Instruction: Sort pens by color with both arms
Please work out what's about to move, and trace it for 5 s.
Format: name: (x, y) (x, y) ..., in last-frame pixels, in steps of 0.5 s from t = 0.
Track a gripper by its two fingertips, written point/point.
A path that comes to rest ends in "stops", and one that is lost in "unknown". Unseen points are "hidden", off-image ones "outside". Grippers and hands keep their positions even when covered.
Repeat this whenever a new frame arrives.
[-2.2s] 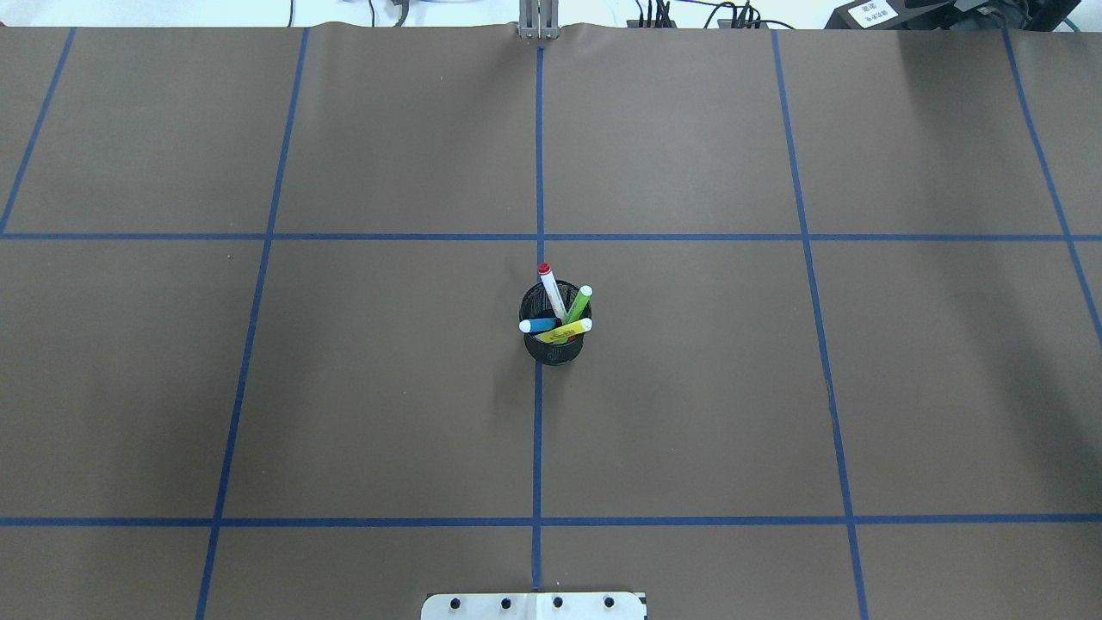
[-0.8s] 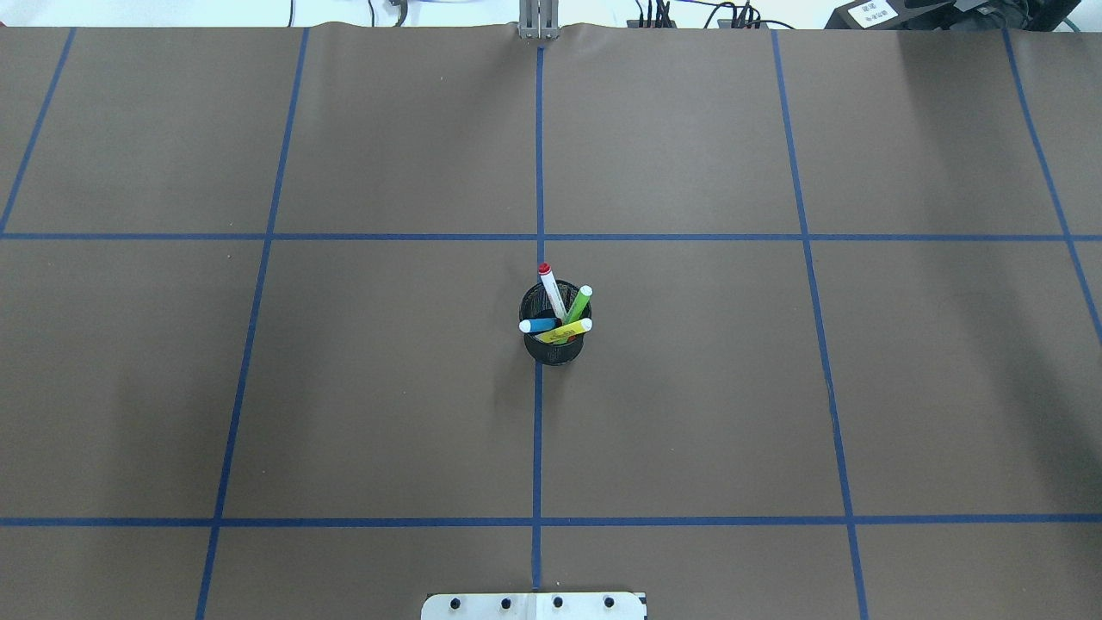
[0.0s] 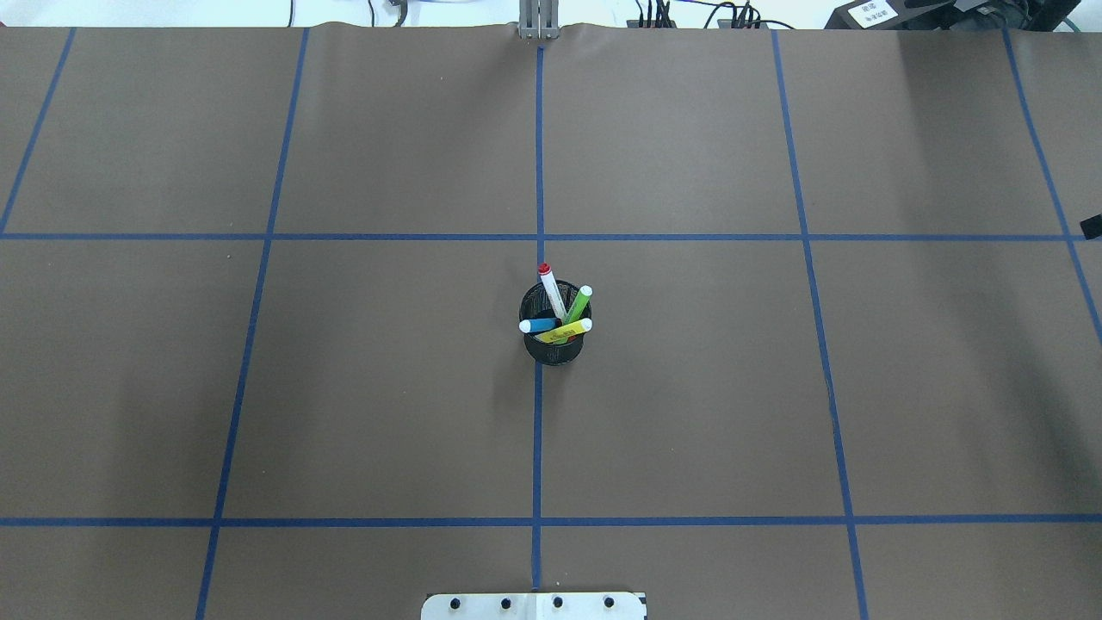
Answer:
blue pen: (544, 325) (544, 325) (544, 325) (544, 325) hidden hidden hidden hidden hidden hidden (647, 152)
robot's right gripper: (1059, 234)/outside (871, 216)/(929, 223) (674, 221)/(741, 236) (530, 265)/(602, 283) (498, 293)/(560, 312) (510, 308)/(558, 322) (508, 317)/(555, 331) (525, 325)/(538, 329) (534, 322)/(547, 326) (544, 277)/(559, 282) (628, 142)/(644, 149)

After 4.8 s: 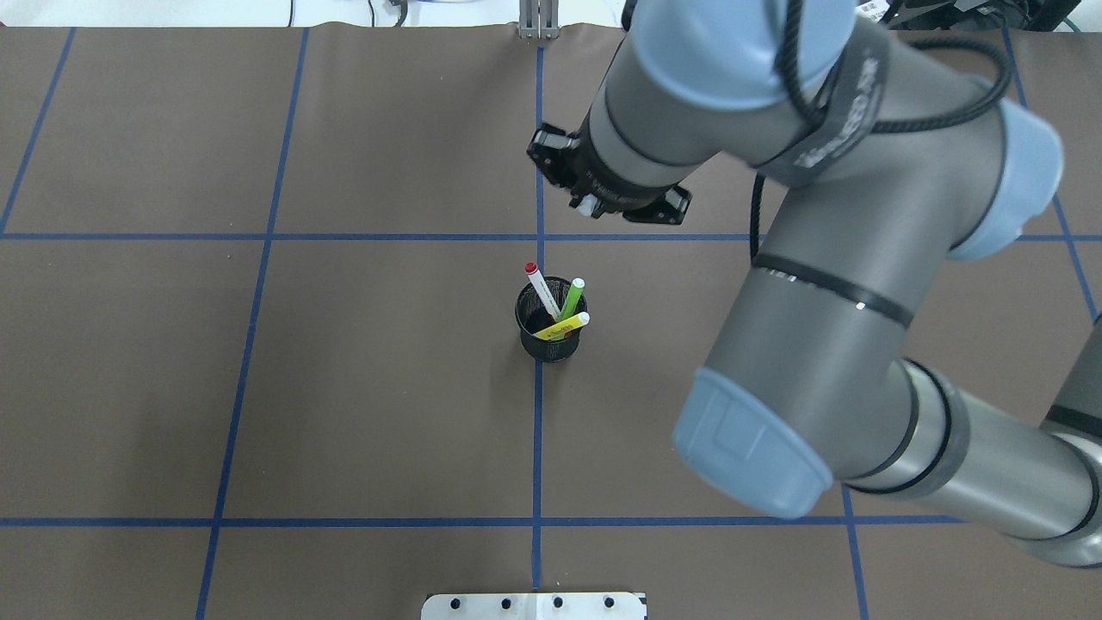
blue pen: (592, 200) (678, 114) (651, 85) (648, 111) (645, 137) (642, 160) stops
robot's left gripper: outside outside outside outside outside outside (119, 211)/(190, 195) (323, 231)/(392, 205) (450, 232)/(515, 204) (494, 268)/(548, 245) (511, 284)/(553, 267)
robot's right gripper: (577, 205)/(593, 212) (679, 110)/(695, 113) (647, 101)/(659, 101) (640, 142)/(651, 141) (644, 169)/(655, 168) (631, 174)/(668, 169) (663, 168)/(722, 162) (735, 152)/(796, 150) (797, 145)/(856, 147) (806, 147)/(865, 150) (811, 148)/(870, 151)

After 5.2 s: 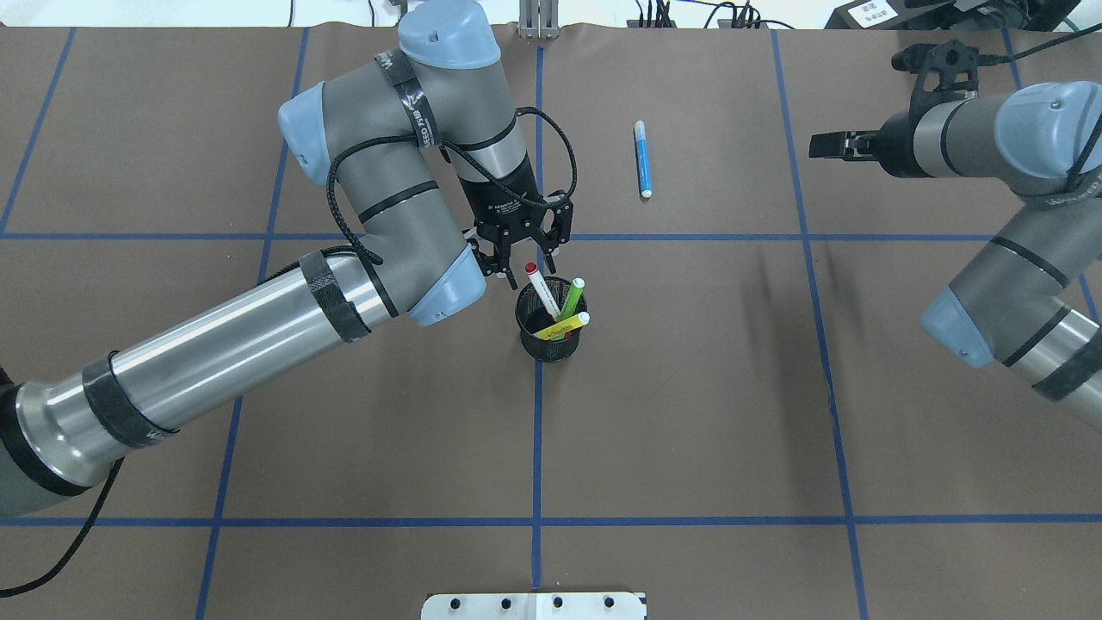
red and white marker: (546, 298) (544, 300) (534, 224) (529, 156) (525, 103) hidden hidden hidden (598, 167) (591, 167) hidden
green pen: (568, 307) (571, 310) (546, 311) (541, 312) (541, 312) hidden hidden hidden hidden (541, 312) (541, 312)
yellow pen: (561, 325) (560, 329) (551, 303) stops
robot's left gripper: (513, 284)/(552, 268) (532, 277)/(543, 272) (510, 192)/(523, 185) (480, 85)/(493, 77) (511, 102)/(523, 96) (549, 114)/(559, 108) (567, 121)/(577, 115) (575, 125)/(623, 107) (504, 107)/(569, 83) (361, 88)/(425, 55) (290, 84)/(353, 51)
robot's right gripper: (813, 150)/(872, 152) (816, 153)/(875, 153) (815, 153)/(875, 152) (817, 149)/(877, 149) (830, 143)/(891, 143) (843, 146)/(904, 146) (845, 146)/(906, 147) (836, 149)/(897, 149) (732, 190)/(788, 202) (622, 215)/(680, 238) (545, 228)/(608, 257)

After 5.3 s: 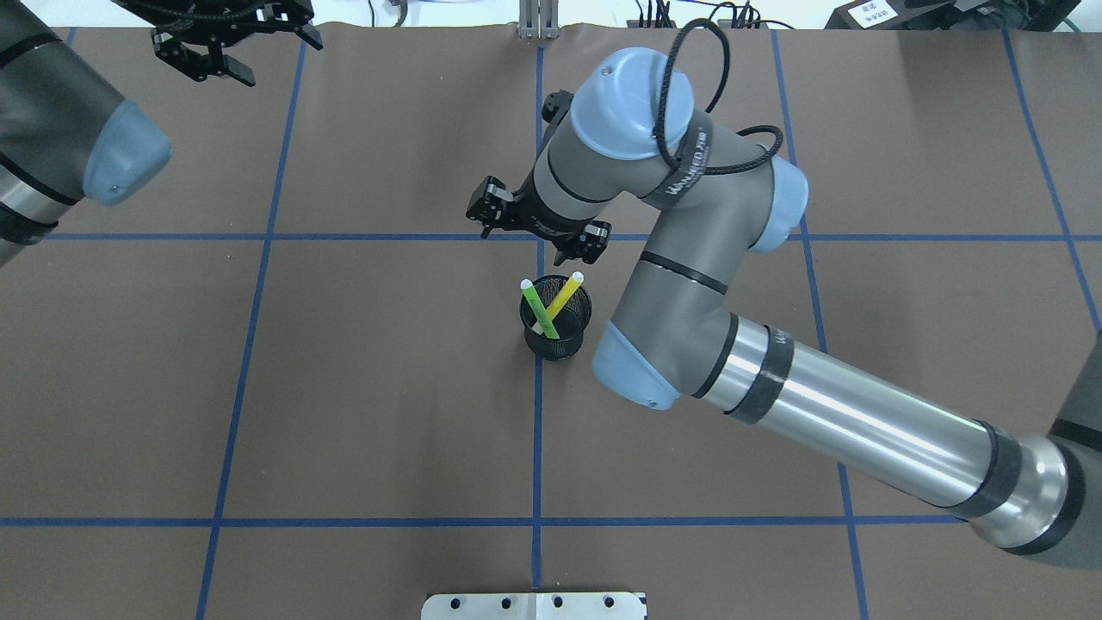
green pen: (541, 312) (541, 312) (541, 312) hidden hidden hidden hidden hidden (537, 174) hidden hidden
robot's left gripper: (256, 79)/(318, 45) (237, 77)/(299, 44) (233, 84)/(294, 52) (231, 87)/(293, 55) (231, 87)/(293, 54) (232, 86)/(293, 54) (232, 85)/(294, 52) (231, 87)/(292, 54) (228, 91)/(289, 58) (221, 97)/(282, 64) (212, 103)/(274, 70)
robot's right gripper: (491, 234)/(558, 258) (483, 266)/(543, 264) (493, 293)/(543, 279) (503, 295)/(542, 277) (507, 297)/(542, 279) (515, 296)/(543, 281) (523, 293)/(537, 285) (520, 247)/(533, 241) (521, 145)/(536, 141) (530, 44)/(545, 43) (507, 25)/(520, 25)

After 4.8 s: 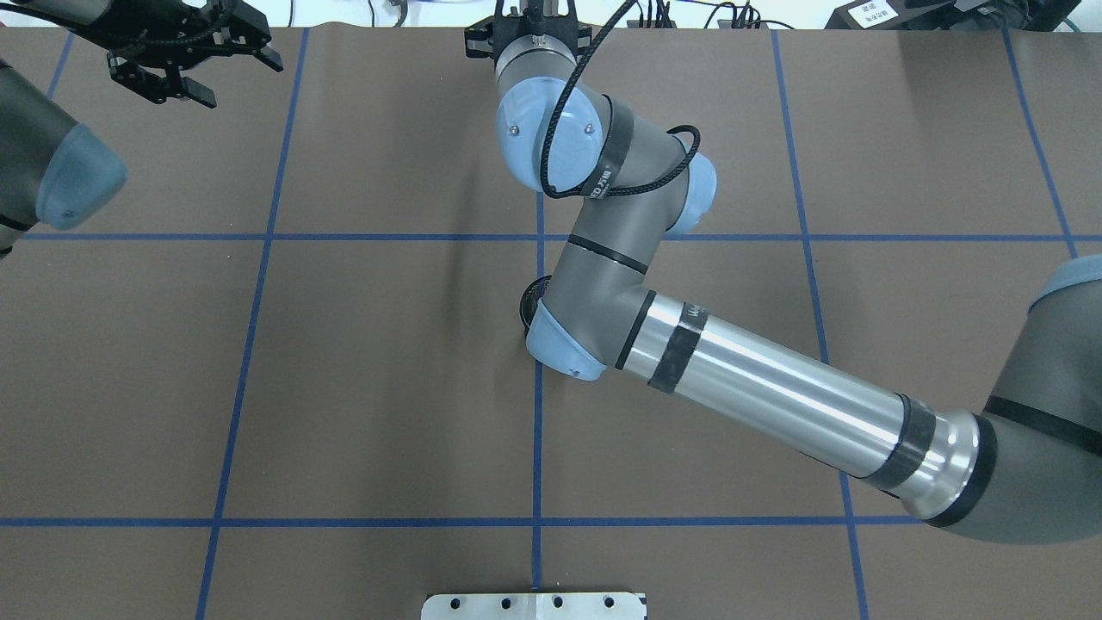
robot's left gripper: (217, 100)/(278, 67) (207, 107)/(269, 74) (205, 108)/(267, 75) (208, 106)/(269, 72) (266, 119)/(324, 73) (396, 176)/(459, 128) (509, 230)/(564, 184) (548, 267)/(585, 217) (557, 302)/(593, 262) (555, 297)/(584, 273) (558, 291)/(579, 275)
robot's right gripper: (517, 17)/(531, 17) (501, 49)/(513, 48) (497, 101)/(509, 99) (496, 132)/(534, 122) (522, 163)/(585, 147) (665, 134)/(723, 135) (769, 133)/(824, 149) (796, 137)/(850, 159) stops

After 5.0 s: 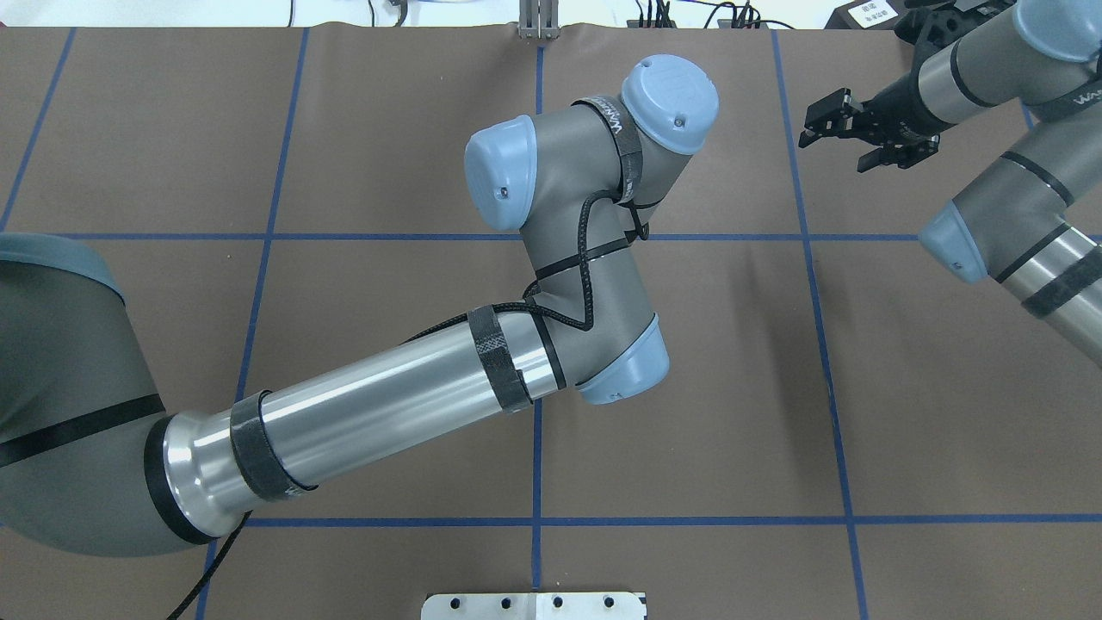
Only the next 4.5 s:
yellow pen: hidden hidden hidden hidden hidden hidden (491, 198) (456, 119) (446, 127) (455, 147)
robot's left gripper: (558, 291)/(579, 275) (560, 297)/(585, 278) (564, 305)/(586, 288) (572, 303)/(583, 294) (583, 289)/(594, 281) (569, 253)/(581, 244) (492, 191)/(507, 184) (456, 141)/(470, 137) (440, 129)/(452, 126) (454, 153)/(466, 151)
robot's right gripper: (802, 143)/(856, 165) (803, 144)/(857, 166) (804, 145)/(858, 167) (804, 146)/(858, 168) (804, 145)/(858, 167) (802, 143)/(856, 165) (793, 132)/(847, 154) (783, 116)/(838, 138) (776, 114)/(832, 134) (768, 119)/(825, 137)

